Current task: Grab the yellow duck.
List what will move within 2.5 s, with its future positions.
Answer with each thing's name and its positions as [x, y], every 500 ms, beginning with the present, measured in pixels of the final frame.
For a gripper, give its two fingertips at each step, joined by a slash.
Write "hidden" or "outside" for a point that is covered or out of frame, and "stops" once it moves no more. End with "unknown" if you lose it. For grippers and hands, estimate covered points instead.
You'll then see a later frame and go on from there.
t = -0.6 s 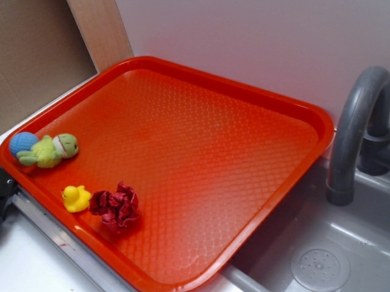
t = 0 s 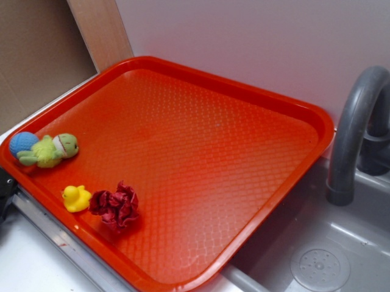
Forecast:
robot's right gripper: outside [29, 88]/[49, 108] [29, 157]/[45, 182] [42, 173]/[53, 203] [42, 174]/[60, 198] [57, 174]/[74, 199]

